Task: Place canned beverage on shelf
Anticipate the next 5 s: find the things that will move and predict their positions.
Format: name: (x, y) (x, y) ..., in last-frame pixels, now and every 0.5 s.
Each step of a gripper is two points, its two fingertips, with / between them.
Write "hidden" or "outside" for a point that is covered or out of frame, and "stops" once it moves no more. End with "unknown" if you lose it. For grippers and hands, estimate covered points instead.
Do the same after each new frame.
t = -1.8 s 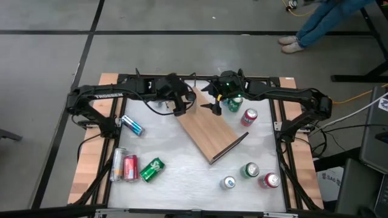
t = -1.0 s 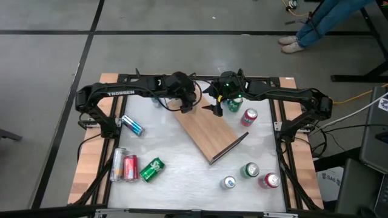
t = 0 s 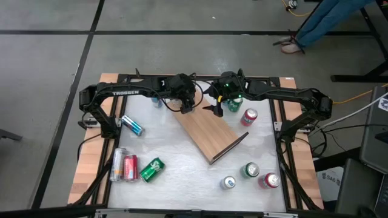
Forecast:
robot's left gripper: (189, 89)/(193, 101) (189, 88)/(192, 98) (186, 83)/(190, 92) (184, 80)/(189, 89) (184, 80)/(189, 90) (184, 80)/(189, 90) (184, 80)/(189, 90) (184, 80)/(189, 90) (184, 79)/(189, 90) (183, 78)/(190, 91) (185, 76)/(192, 89)
robot's right gripper: (203, 108)/(203, 94) (203, 108)/(203, 94) (203, 108)/(203, 94) (203, 108)/(203, 94) (203, 108)/(203, 94) (203, 108)/(203, 94) (203, 108)/(203, 94) (203, 108)/(203, 94) (203, 108)/(203, 94) (203, 105)/(205, 91) (206, 101)/(208, 87)

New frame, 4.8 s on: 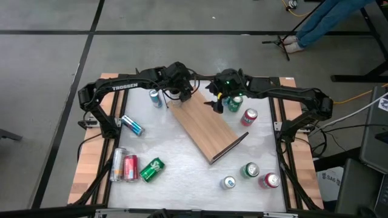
slim blue and silver can: (226, 97) (226, 97) (226, 97) (226, 97) (226, 97) (226, 97) (225, 96) (221, 98) (218, 107) (215, 115) (214, 122)
robot's left gripper: (184, 77)/(191, 90) (188, 76)/(195, 89) (191, 74)/(198, 87) (191, 74)/(198, 87) (191, 74)/(198, 87) (191, 74)/(198, 87) (191, 74)/(198, 87) (192, 75)/(199, 88) (196, 81)/(201, 96) (200, 91)/(204, 107) (202, 96)/(205, 112)
robot's right gripper: (204, 102)/(206, 88) (212, 95)/(217, 81) (223, 92)/(230, 80) (222, 93)/(231, 83) (223, 95)/(231, 86) (224, 95)/(233, 86) (223, 95)/(228, 89) (217, 93)/(221, 86) (213, 101)/(213, 93) (212, 118)/(211, 109) (214, 124)/(212, 115)

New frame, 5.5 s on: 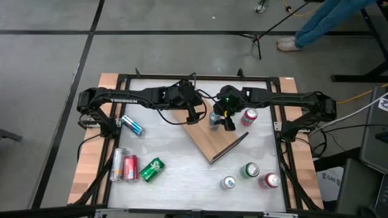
slim blue and silver can: (214, 122) (214, 122) (214, 122) (214, 122) (214, 122) (214, 121) (213, 121) (210, 117) (203, 111) (197, 104) (194, 103)
robot's left gripper: (202, 96)/(205, 112) (203, 97)/(205, 113) (208, 100)/(209, 117) (215, 102)/(216, 119) (217, 109)/(217, 125) (217, 111)/(217, 126) (216, 111)/(217, 124) (216, 113)/(217, 121) (209, 100)/(210, 107) (201, 98)/(203, 105) (196, 97)/(199, 104)
robot's right gripper: (214, 124)/(212, 115) (214, 126)/(212, 113) (217, 122)/(214, 108) (223, 119)/(220, 104) stops

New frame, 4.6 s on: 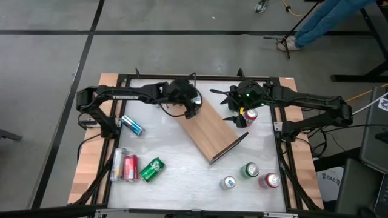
robot's left gripper: (198, 97)/(200, 104) (195, 96)/(198, 103) (194, 95)/(197, 103) (194, 94)/(198, 103) (194, 94)/(198, 103) (194, 93)/(198, 104) (194, 91)/(198, 102) (185, 82)/(189, 94) (151, 83)/(159, 92) (146, 88)/(155, 93) (149, 90)/(159, 95)

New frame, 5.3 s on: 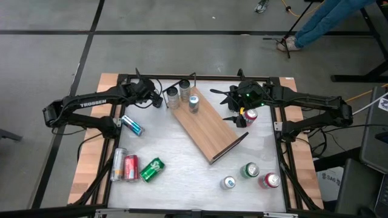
light blue and silver can: hidden hidden hidden hidden hidden (161, 111) (170, 119) (175, 116) (180, 113) stops
robot's left gripper: (150, 91)/(159, 96) (149, 92)/(159, 96) (149, 92)/(159, 95) (151, 93)/(158, 96) (152, 94)/(158, 98) (157, 105)/(161, 110) (170, 114)/(172, 121) (180, 111)/(181, 119) (181, 106)/(183, 114) (181, 104)/(182, 112) (181, 103)/(183, 112)

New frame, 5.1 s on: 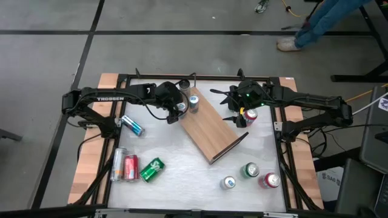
robot's left gripper: (181, 103)/(183, 112) (181, 102)/(184, 112) (182, 102)/(184, 112) (181, 101)/(184, 111) (181, 100)/(184, 110) (181, 99)/(184, 111) (181, 105)/(183, 118) (179, 116)/(179, 129) (179, 113)/(180, 126) (181, 111)/(183, 123) (171, 112)/(175, 123)

